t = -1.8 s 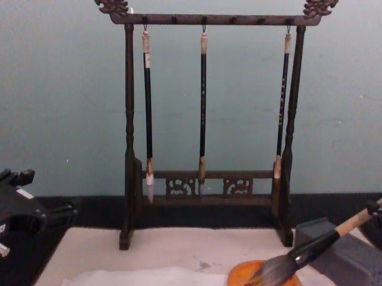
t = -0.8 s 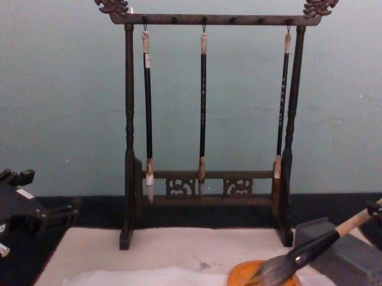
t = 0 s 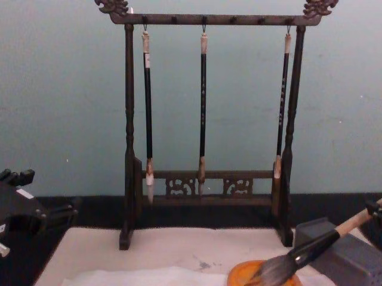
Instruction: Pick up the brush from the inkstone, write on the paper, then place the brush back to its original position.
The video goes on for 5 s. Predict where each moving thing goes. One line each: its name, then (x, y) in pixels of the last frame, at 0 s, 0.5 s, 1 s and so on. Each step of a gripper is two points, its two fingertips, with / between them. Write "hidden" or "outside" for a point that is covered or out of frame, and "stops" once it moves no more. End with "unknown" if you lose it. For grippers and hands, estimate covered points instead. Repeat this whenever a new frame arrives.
right gripper: (366, 203)/(381, 186) (366, 203)/(381, 186) (370, 201)/(381, 191) outside (365, 195)/(381, 210) (354, 188)/(381, 207) (346, 185)/(381, 207) (342, 185)/(380, 208) (341, 186)/(378, 208) (339, 186)/(375, 208) (339, 188)/(373, 208)

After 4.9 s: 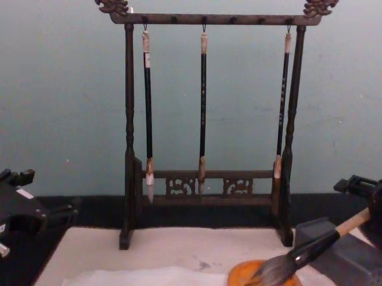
large calligraphy brush with wooden handle: (316, 246) (321, 247) (326, 247) (330, 247) (326, 234) (314, 202) (306, 190) (291, 185) (267, 192) (253, 217) (252, 222)
right gripper: (338, 187)/(374, 208) (342, 192)/(369, 208) (347, 198)/(365, 207) (349, 200)/(361, 205) (343, 184)/(355, 189) (326, 146)/(339, 151) (299, 126)/(309, 127) (272, 116)/(281, 114) (245, 126)/(255, 120) (228, 151)/(239, 144) (226, 157)/(236, 150)

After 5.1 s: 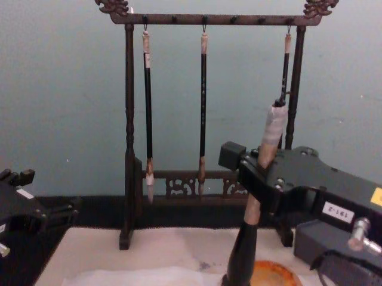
large calligraphy brush with wooden handle: (251, 223) (253, 229) (254, 234) (255, 240) (267, 214) (279, 188) (292, 164) (307, 177) (319, 192) (321, 211) (321, 221)
right gripper: (225, 158)/(236, 151) (224, 166)/(235, 159) (223, 174)/(234, 167) (222, 182)/(233, 175) (238, 153)/(249, 147) (255, 125)/(265, 119) (276, 98)/(285, 95) (309, 114)/(319, 115) (337, 133)/(348, 137) (344, 156)/(356, 160) (346, 169)/(357, 173)

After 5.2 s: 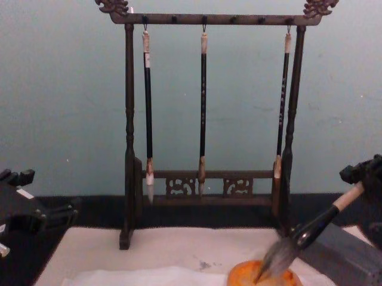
large calligraphy brush with wooden handle: (319, 223) (316, 229) (316, 232) (316, 232) (314, 229) (314, 232) (314, 233) (314, 237) stops
right gripper: (344, 173)/(356, 178) (340, 180)/(351, 184) (338, 184)/(350, 188) (336, 186)/(347, 189) (331, 185)/(343, 189) (332, 188)/(344, 192) (333, 190)/(345, 194) (329, 185)/(347, 198) (325, 175)/(355, 204) (325, 170)/(357, 199) (342, 175)/(375, 204)

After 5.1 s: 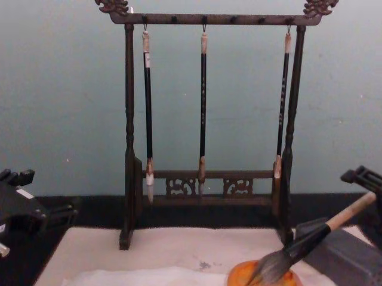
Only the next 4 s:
right gripper: (346, 177)/(380, 205) outside outside (322, 191)/(370, 178) (318, 201)/(366, 185) stops

